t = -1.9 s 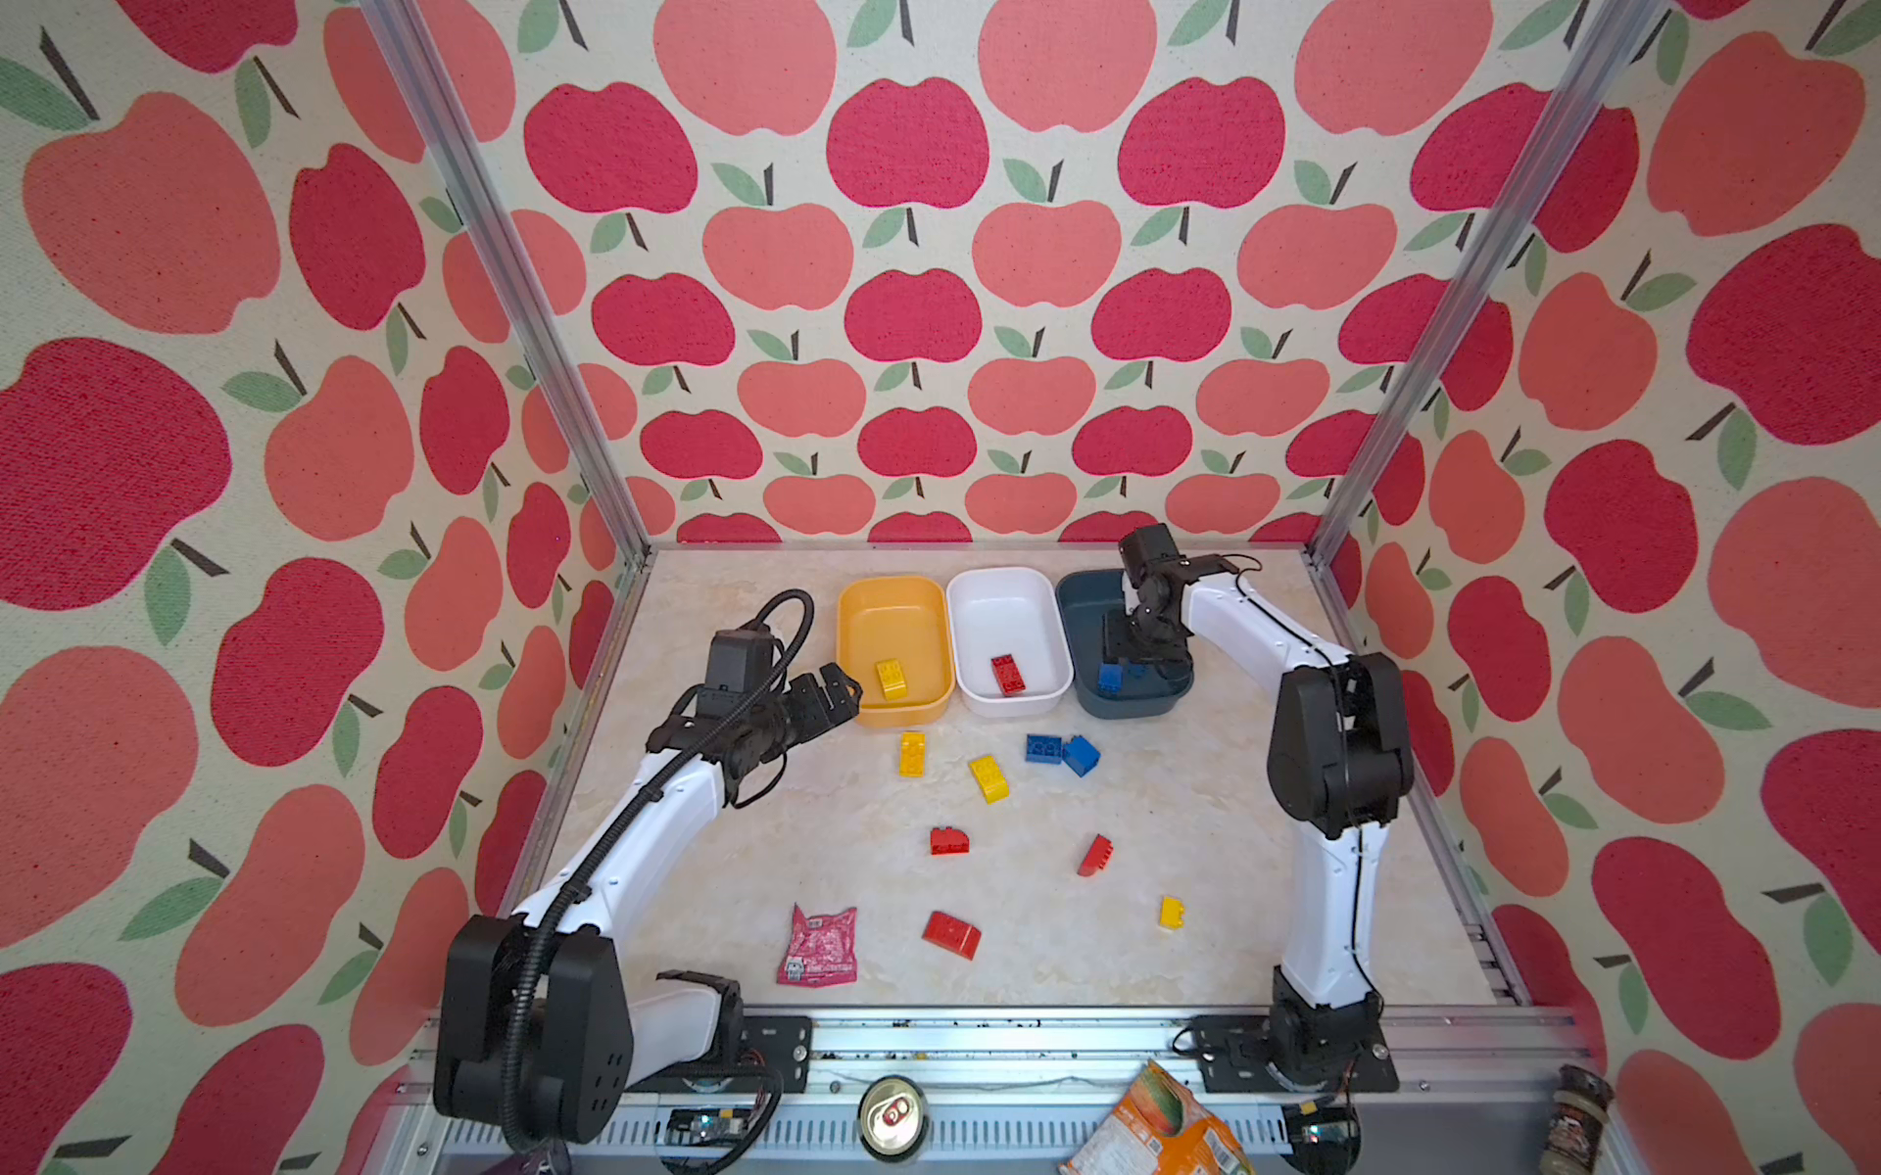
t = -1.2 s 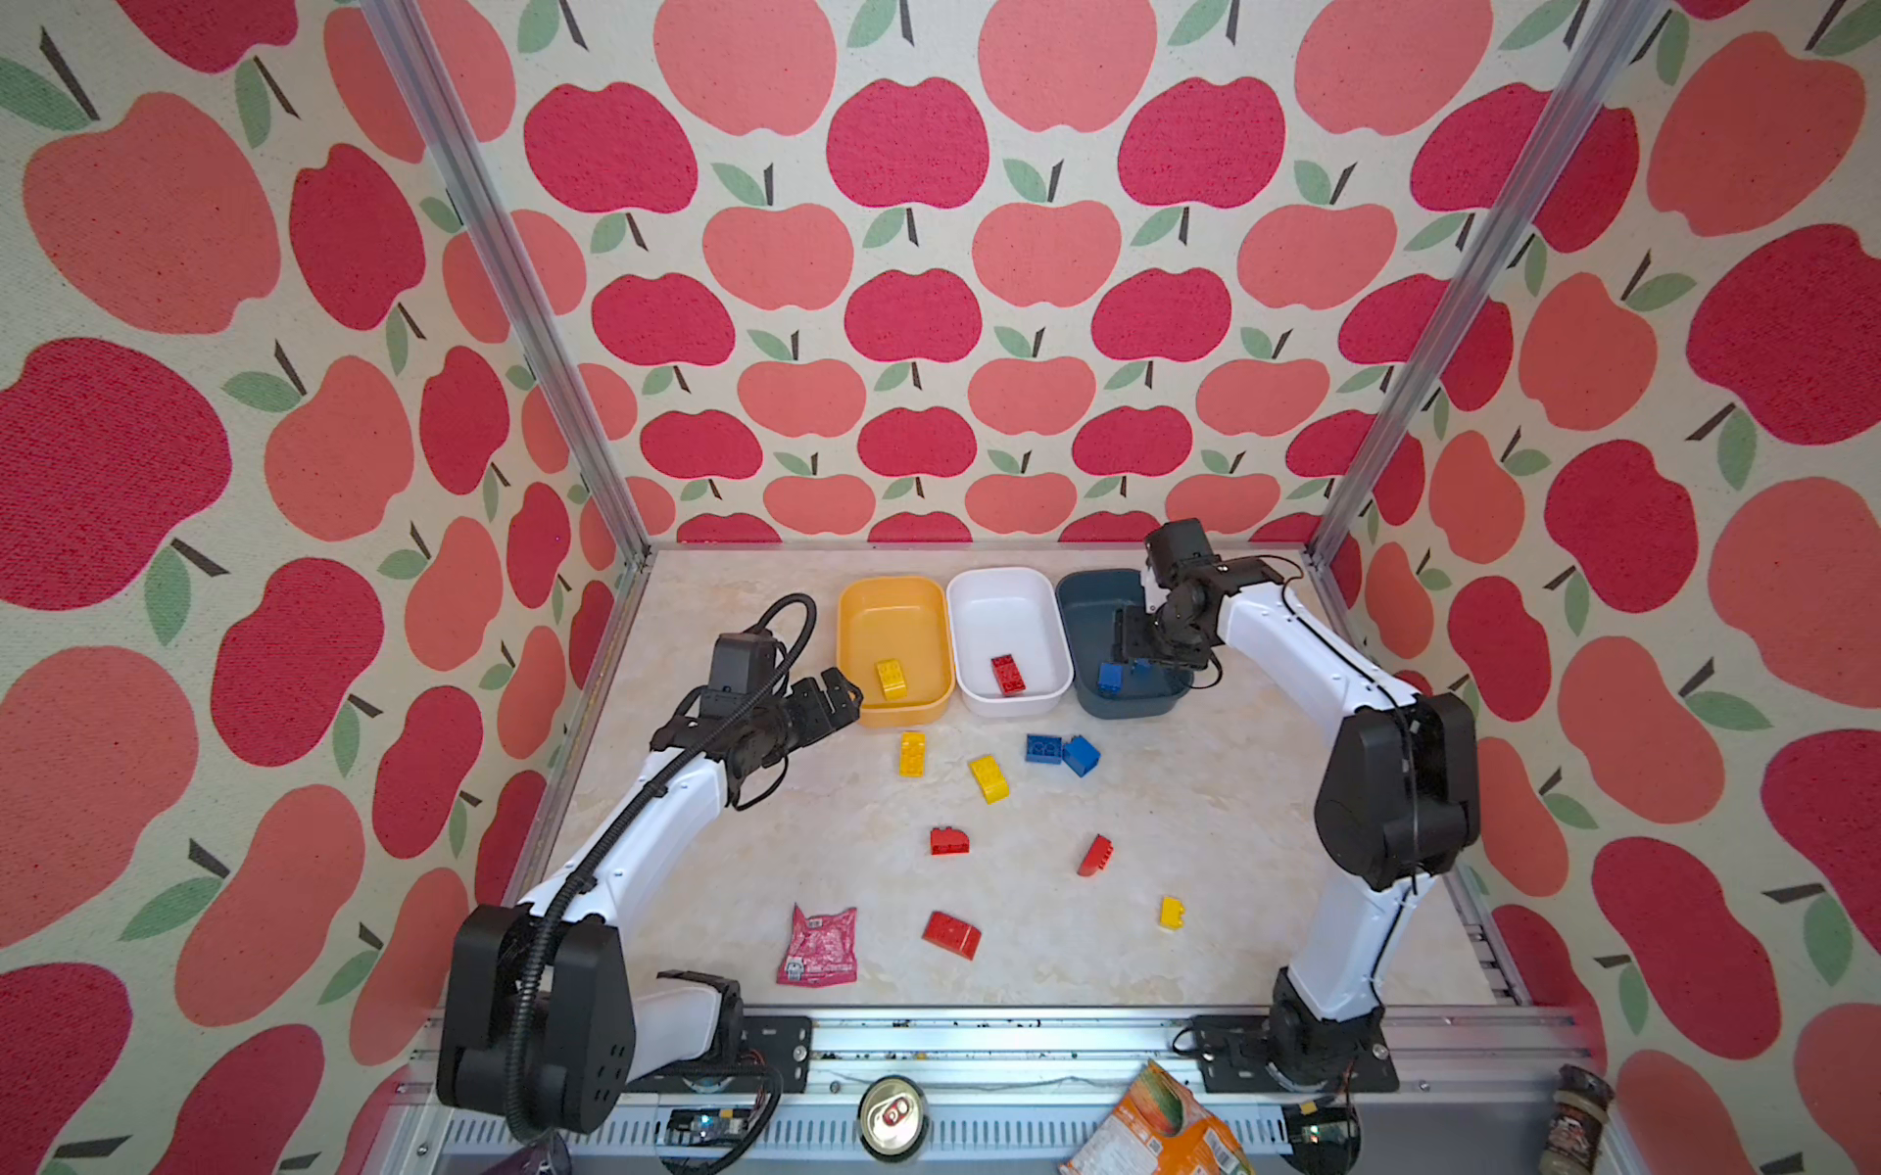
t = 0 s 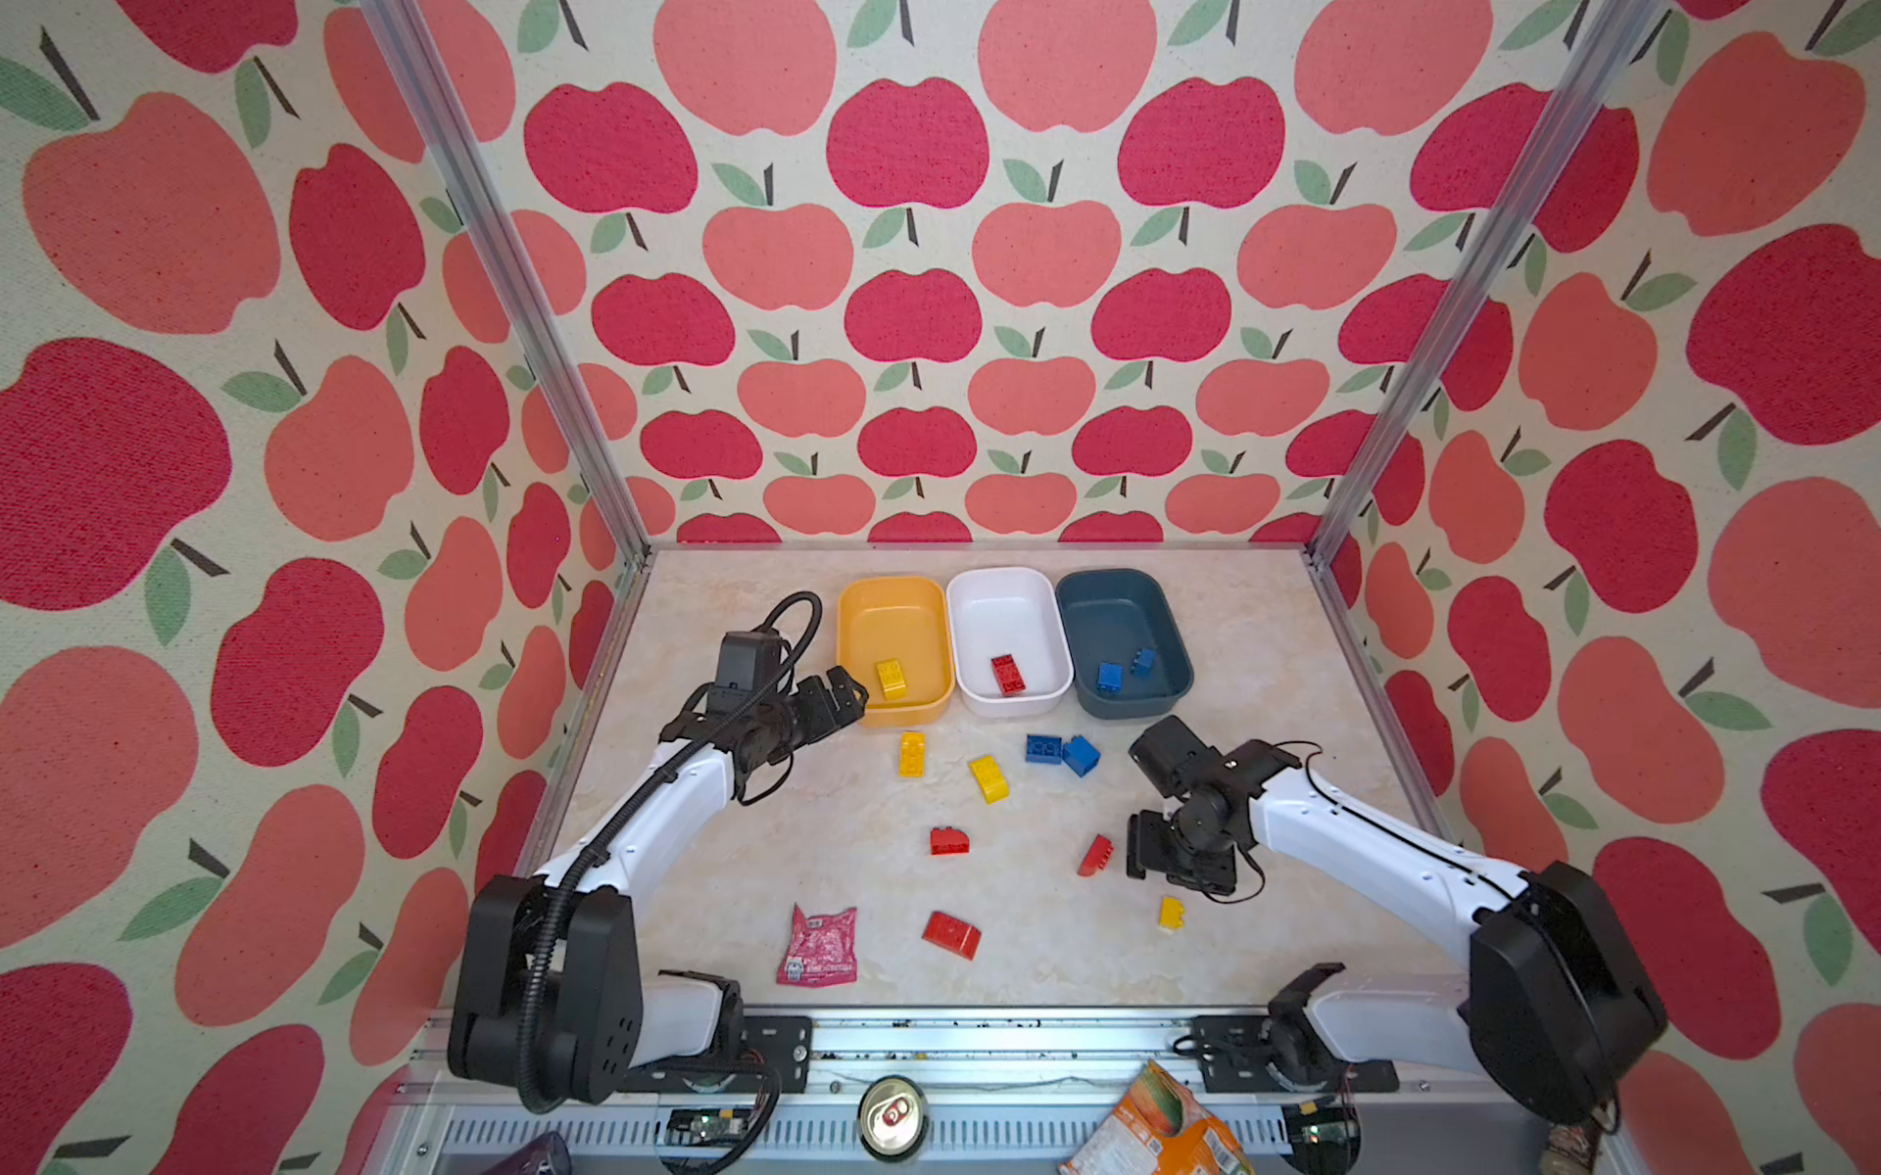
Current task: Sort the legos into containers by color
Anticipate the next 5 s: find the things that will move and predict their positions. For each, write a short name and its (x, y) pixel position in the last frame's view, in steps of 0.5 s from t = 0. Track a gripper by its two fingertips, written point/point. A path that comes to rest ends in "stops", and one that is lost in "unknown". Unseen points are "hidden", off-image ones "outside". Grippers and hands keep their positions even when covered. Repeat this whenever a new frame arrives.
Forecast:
small yellow lego brick: (1170, 911) (1170, 911) (1172, 913) hidden hidden hidden hidden (926, 687) stops
right gripper: (1132, 872)/(1184, 884) (1147, 904)/(1192, 915) (1157, 910)/(1188, 919) (1135, 867)/(1165, 876) (1077, 802)/(1106, 807) (982, 726)/(1012, 724) (924, 683)/(953, 677) (912, 678)/(948, 672) (911, 681)/(952, 673) (939, 696)/(981, 684) (994, 731)/(1032, 732)

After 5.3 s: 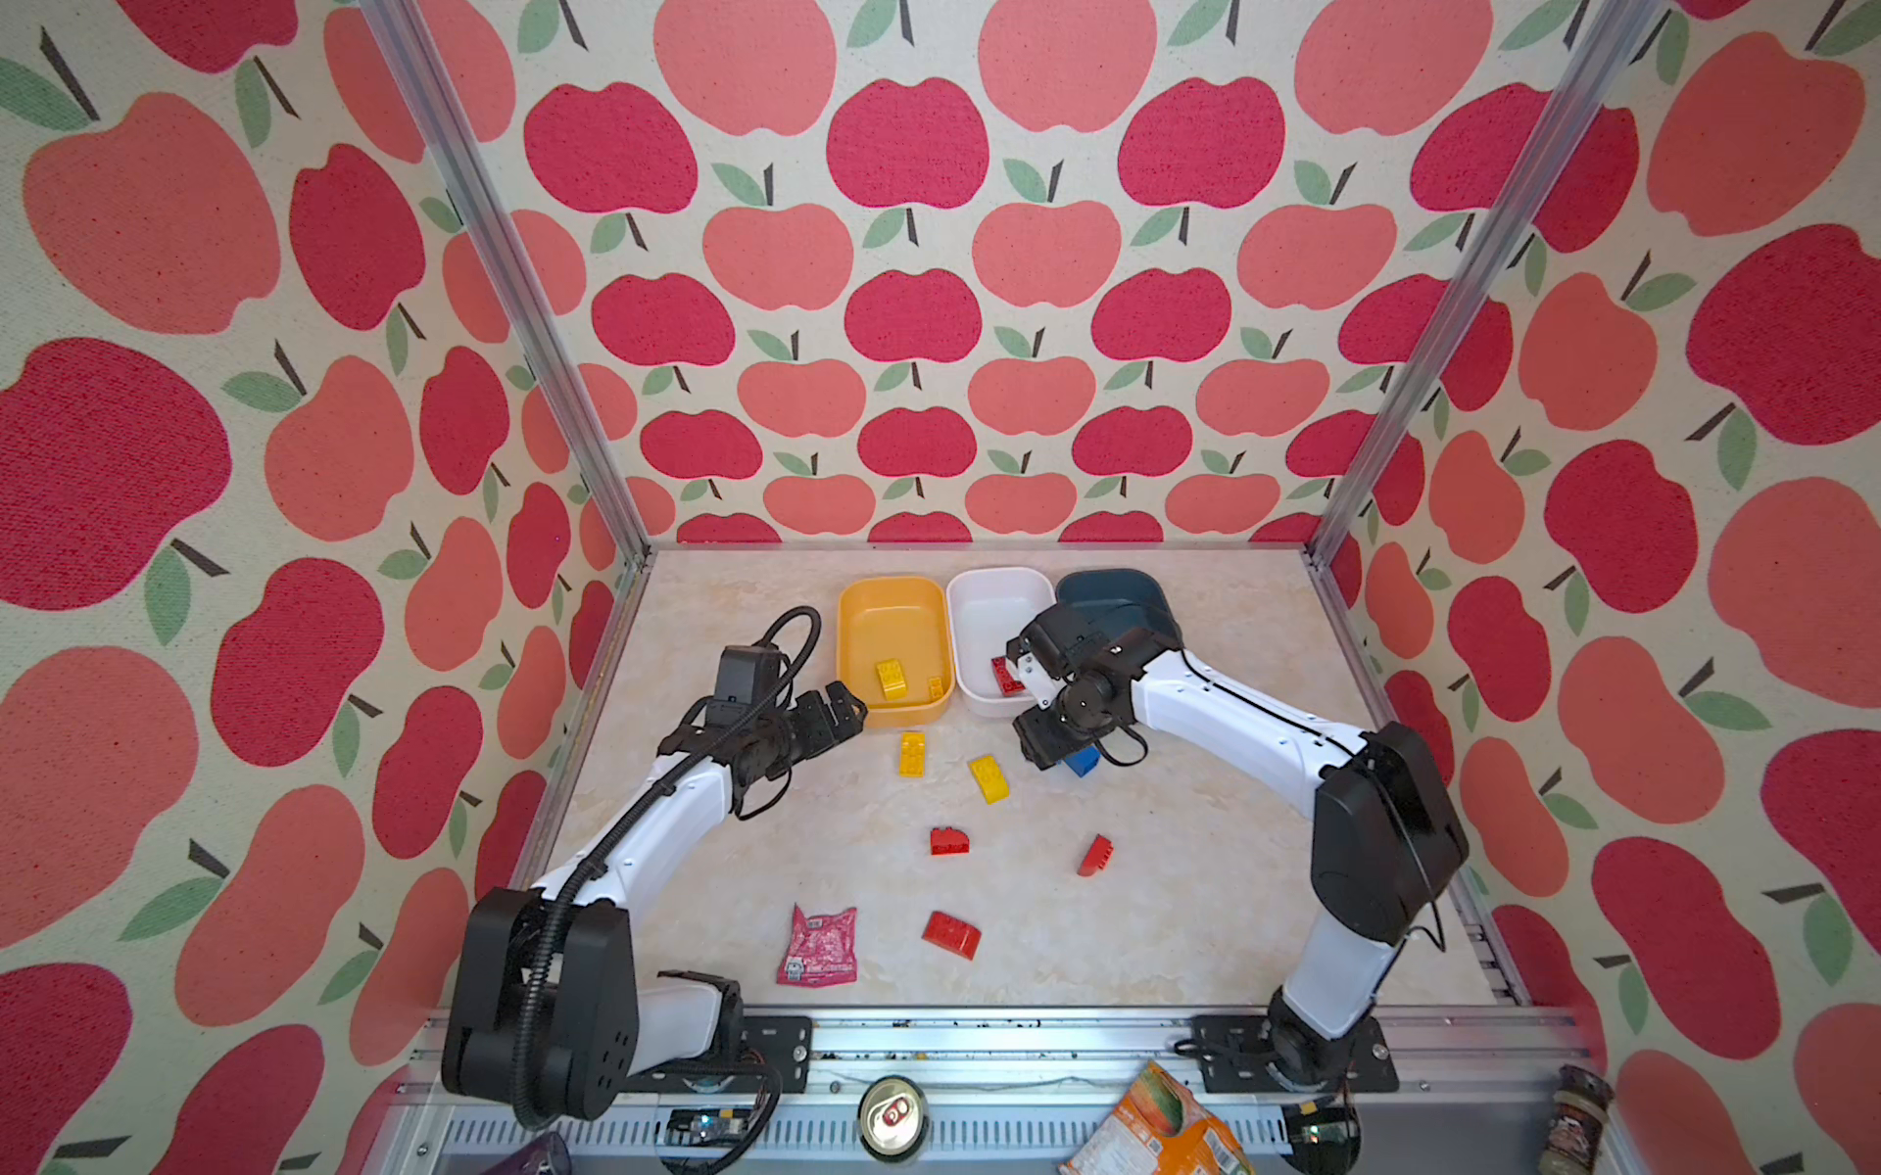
blue lego brick: (1082, 755) hidden hidden hidden hidden hidden hidden hidden (1120, 646) stops
right gripper: (1026, 752)/(1061, 761) (1045, 747)/(1078, 766) (1061, 743)/(1093, 770) (1062, 744)/(1093, 769) (1067, 746)/(1094, 766) (1072, 741)/(1099, 761) (1104, 683)/(1130, 700) (1114, 650)/(1140, 662) (1110, 636)/(1144, 648) stops

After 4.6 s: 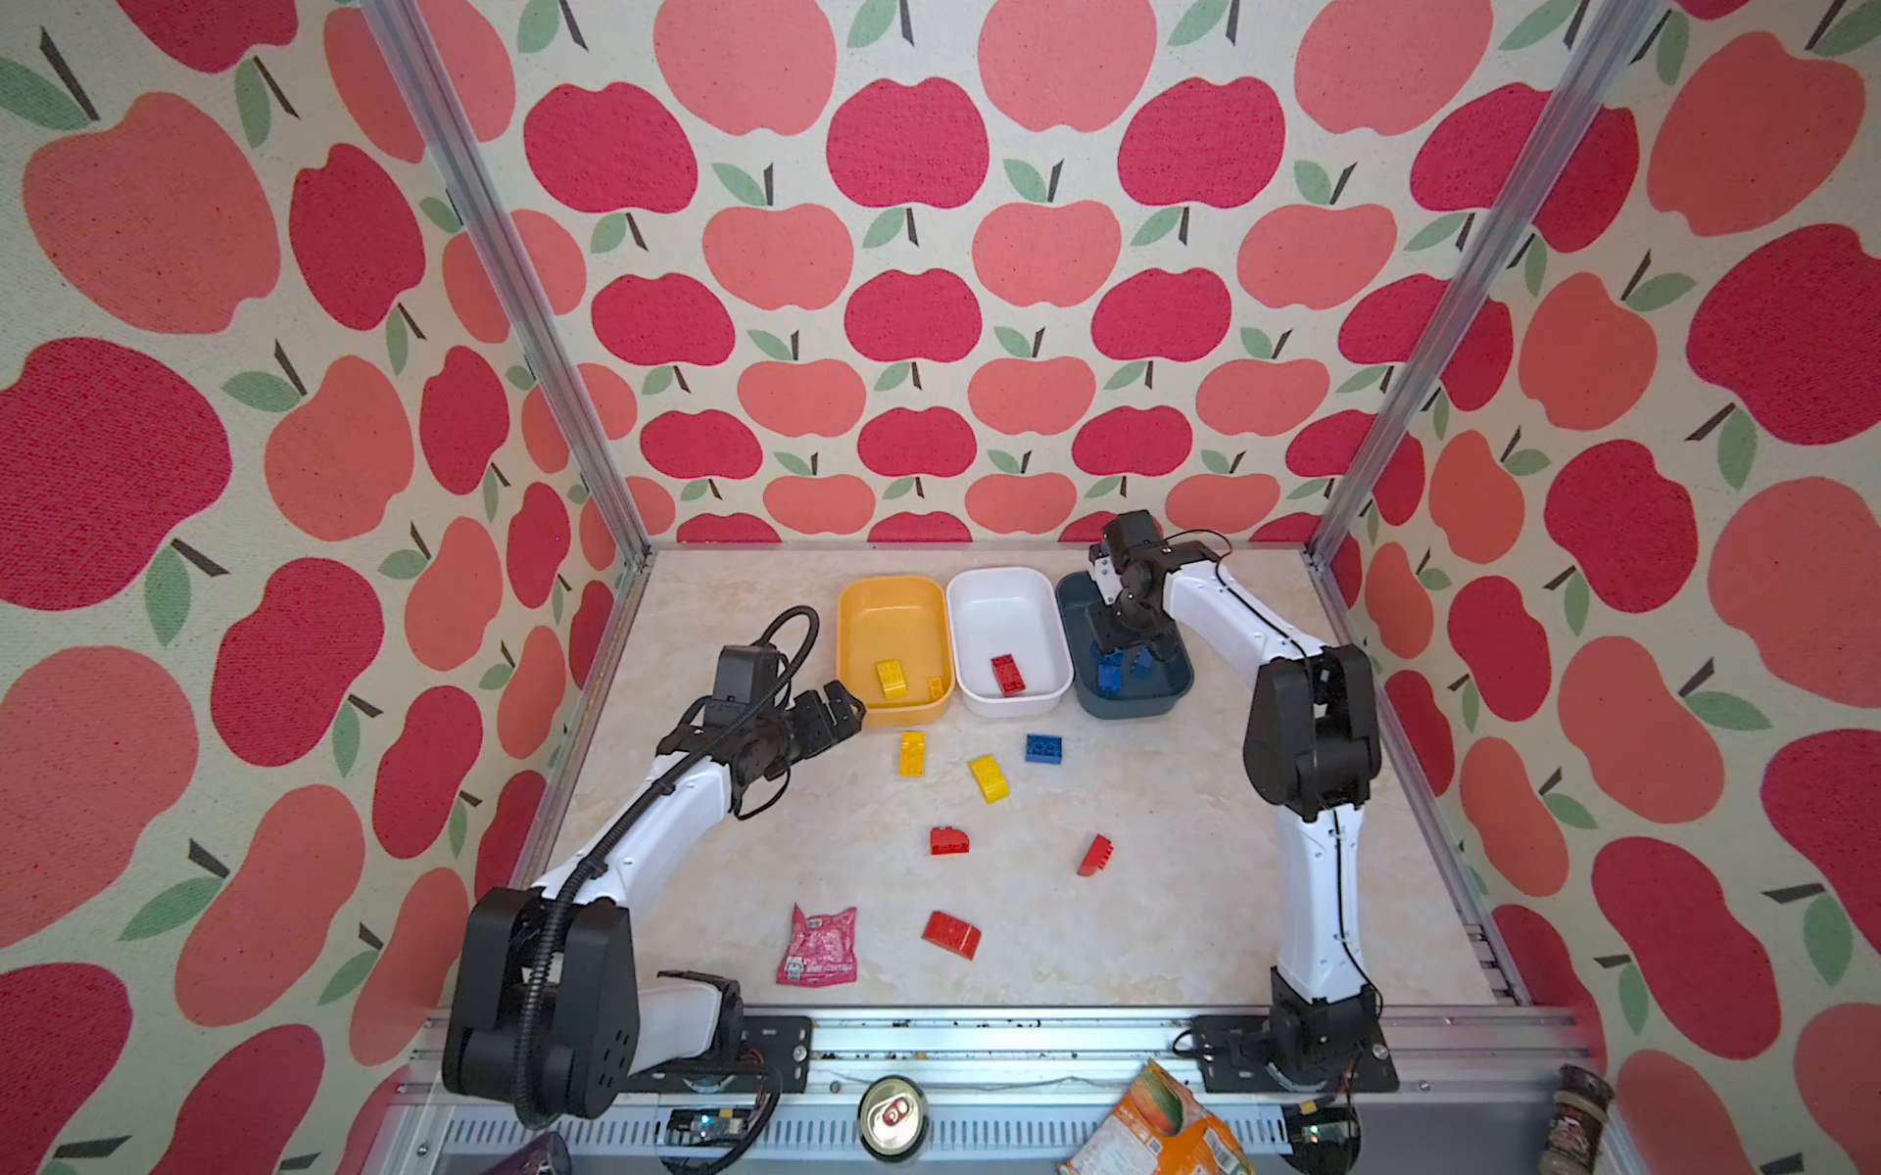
right gripper: (1108, 632)/(1146, 646) (1111, 646)/(1152, 652) (1070, 690)/(1113, 693) (1031, 733)/(1075, 733) (1021, 748)/(1066, 748) (1018, 754)/(1064, 754) (1021, 753)/(1062, 753) (1033, 744)/(1068, 744) (1088, 696)/(1121, 698) (1122, 659)/(1154, 662) (1120, 635)/(1158, 642)

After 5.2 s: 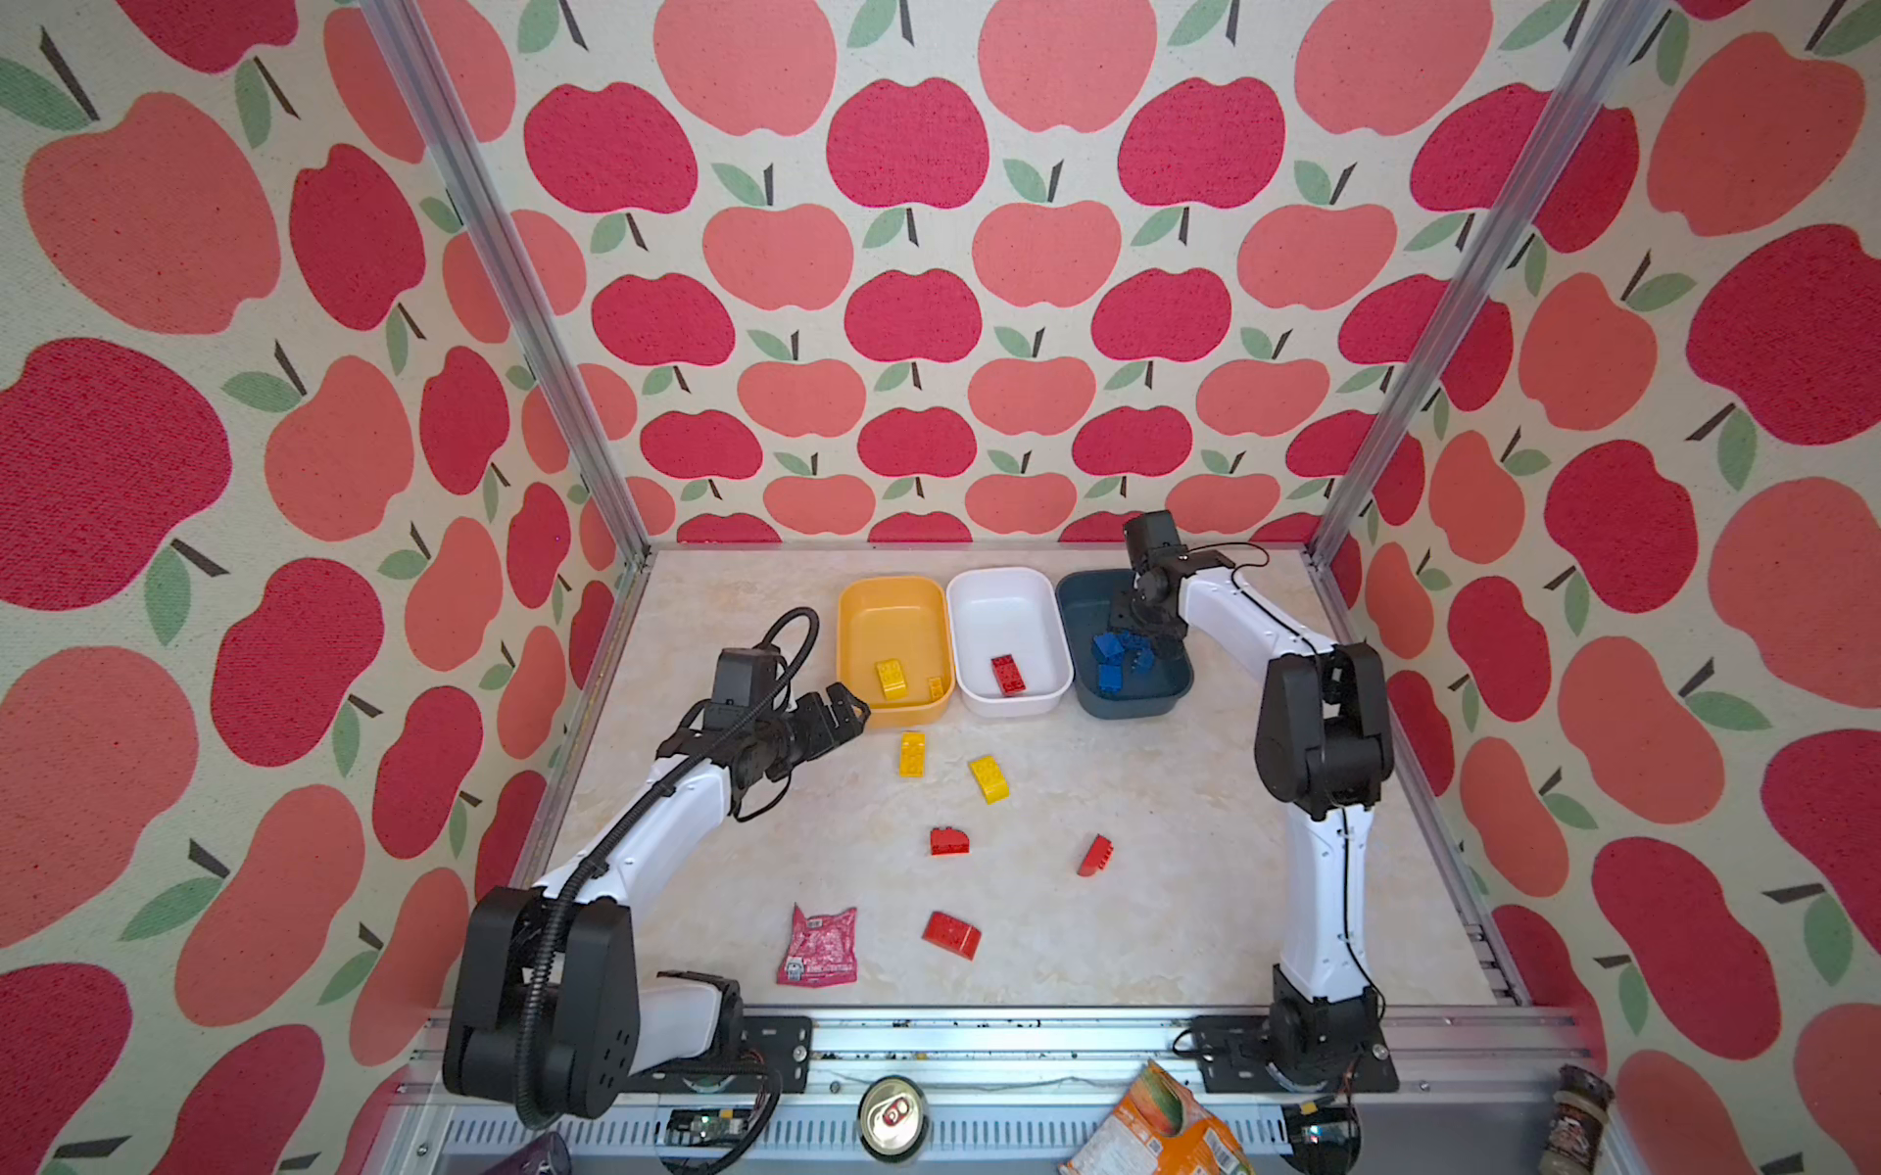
red lego brick: (1093, 855) (1093, 855) (1093, 855) (1093, 855) (1093, 855) (1093, 855) (1093, 857) (1089, 830) (1059, 726) (1038, 665) (1039, 676)
right gripper: (1117, 626)/(1158, 634) (1115, 641)/(1160, 647) (1112, 661)/(1159, 665) (1089, 756)/(1136, 765) (1073, 818)/(1120, 830) (1075, 837)/(1118, 853) (1080, 848)/(1112, 863) (1075, 818)/(1106, 833) (1047, 717)/(1077, 729) (1022, 658)/(1053, 664) (1017, 658)/(1058, 661)

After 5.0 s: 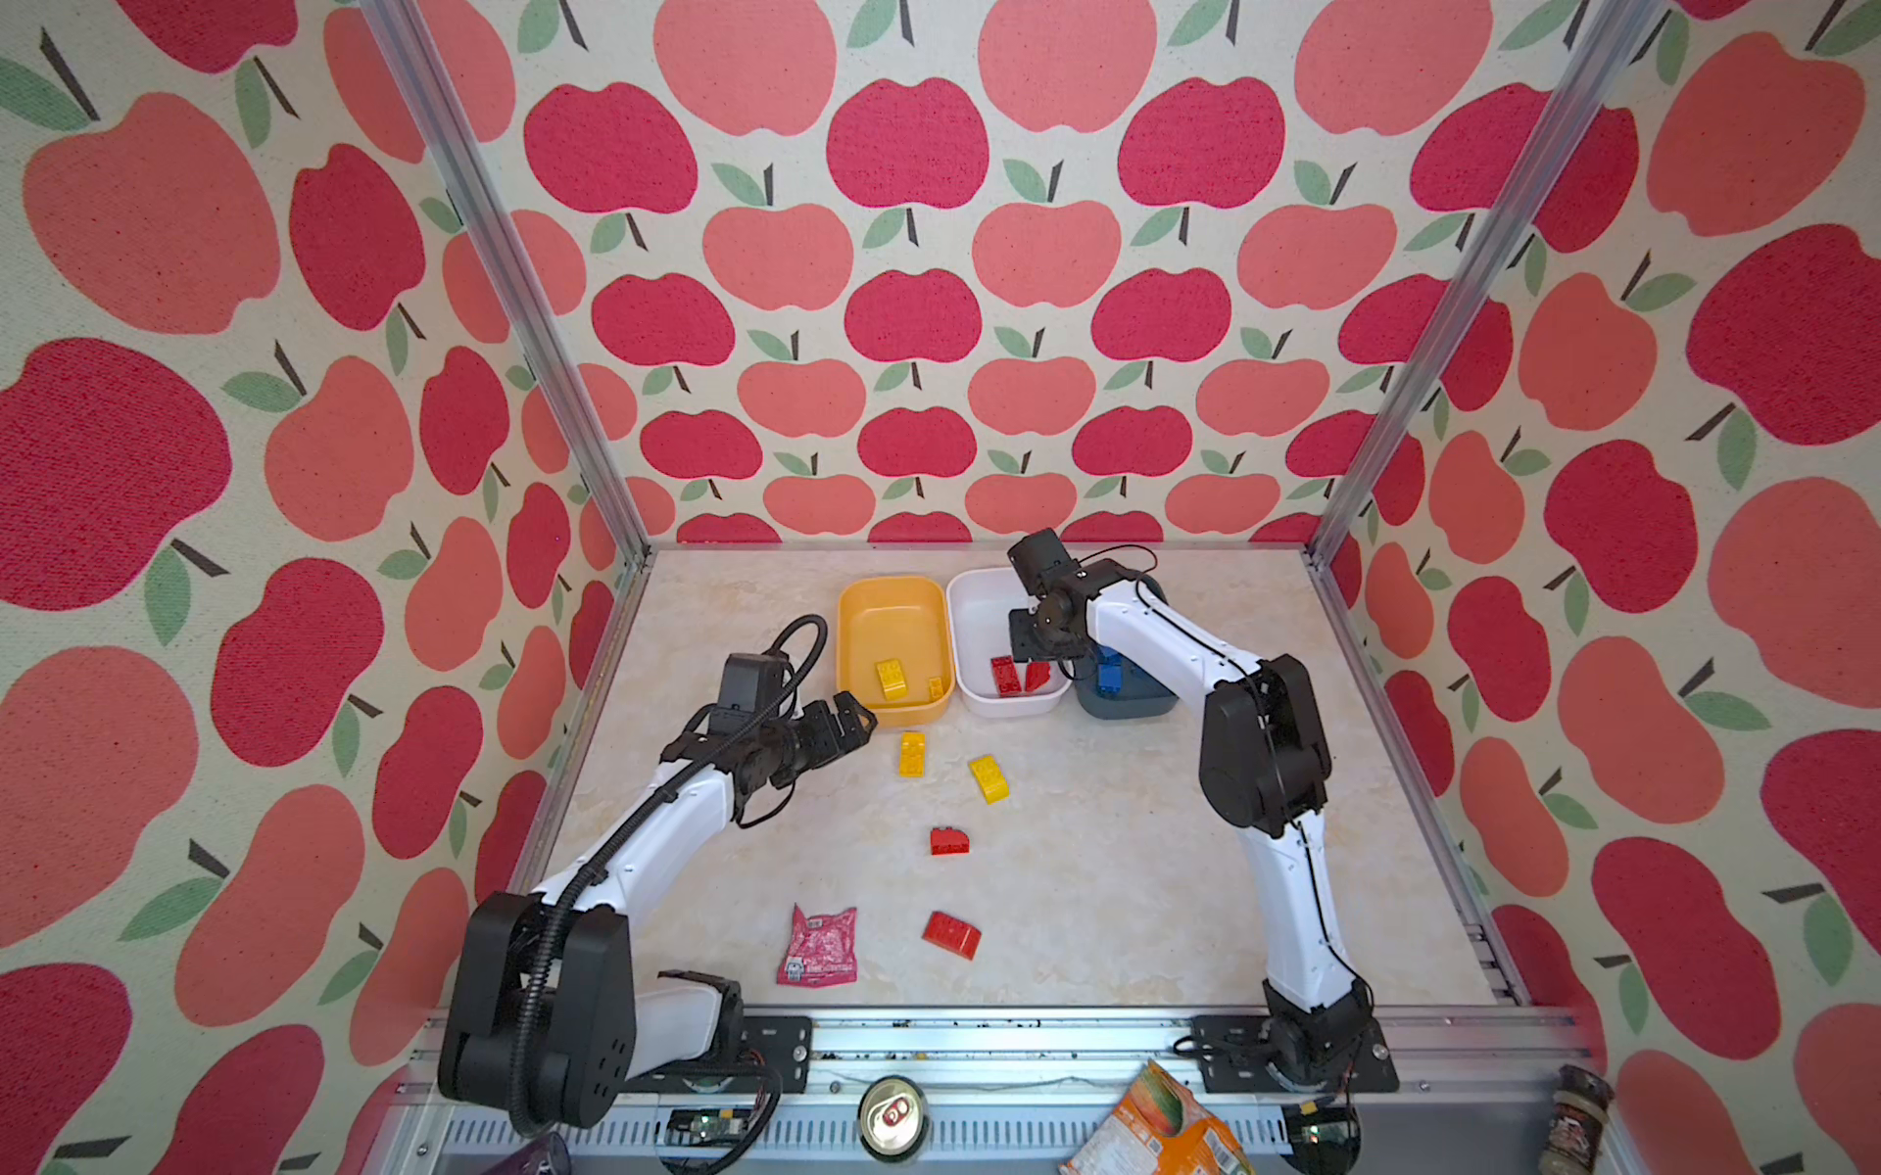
yellow lego brick: (911, 755) (911, 755) (911, 755) (911, 755) (911, 755) (914, 758) (917, 761) hidden hidden hidden (914, 667)
left gripper: (858, 699)/(873, 734) (887, 703)/(897, 740) (923, 704)/(927, 744) (934, 717)/(946, 749) (898, 753)/(944, 759) (899, 758)/(938, 761) (902, 761)/(935, 764) (911, 750)/(943, 753) (901, 694)/(934, 697) (894, 664)/(932, 667) (898, 659)/(936, 669)
right gripper: (1017, 658)/(1058, 661) (1033, 675)/(1075, 679) (1055, 698)/(1098, 703) (1072, 716)/(1116, 723) (1078, 725)/(1122, 733) stops

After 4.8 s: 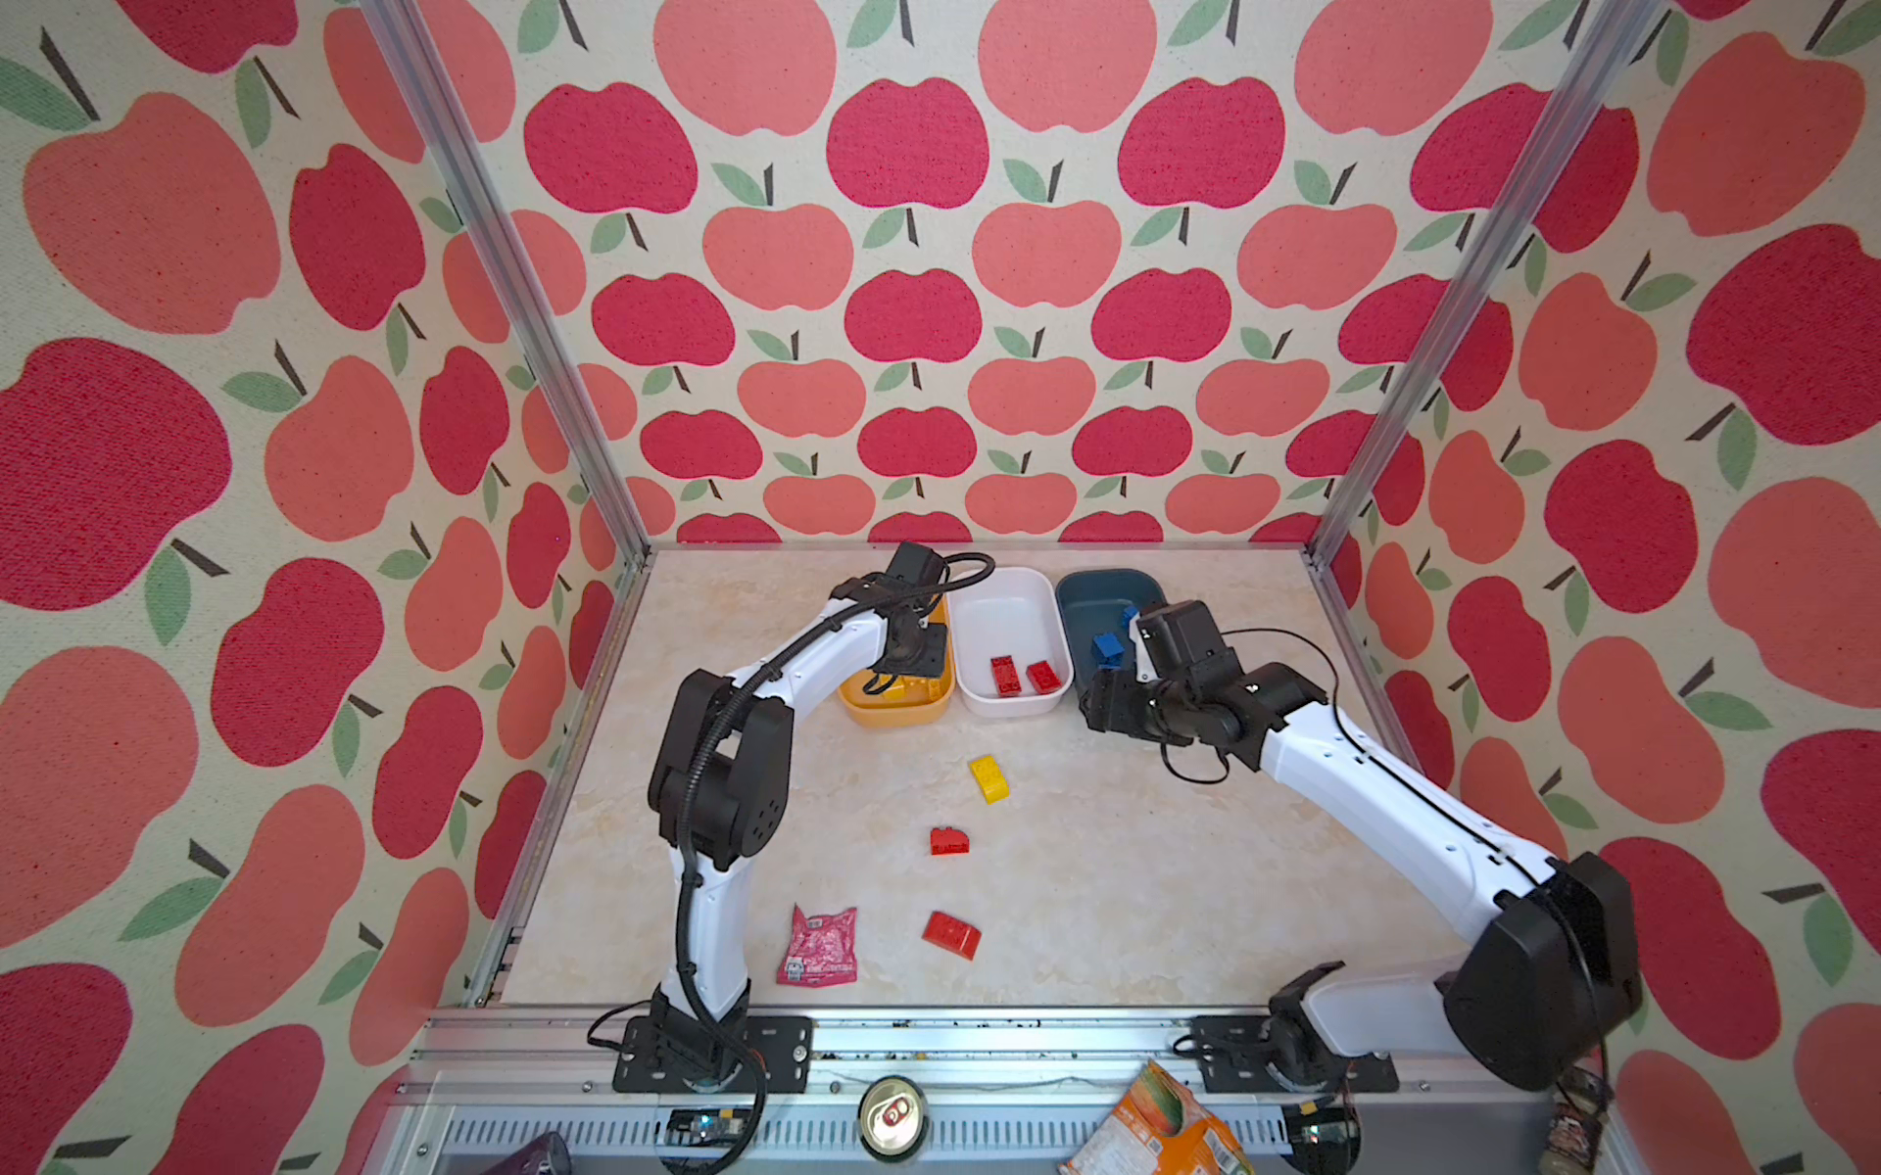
yellow lego brick: (988, 778) (988, 778) (988, 778) (988, 778) (988, 779) (993, 780) (994, 778) hidden hidden hidden (920, 676)
left gripper: (890, 664)/(937, 667) (912, 649)/(934, 673) (923, 641)/(926, 683) (896, 657)/(899, 701) (881, 667)/(887, 708) (878, 667)/(884, 708) (876, 668)/(882, 709) stops
right gripper: (1087, 726)/(1132, 734) (1078, 732)/(1122, 741) (1058, 744)/(1102, 751) (1002, 775)/(1046, 771) (968, 788)/(1011, 775) (974, 789)/(1011, 775) (977, 787)/(1009, 773) (955, 743)/(988, 728) (924, 692)/(956, 679) (907, 671)/(939, 659) (902, 673)/(941, 660)

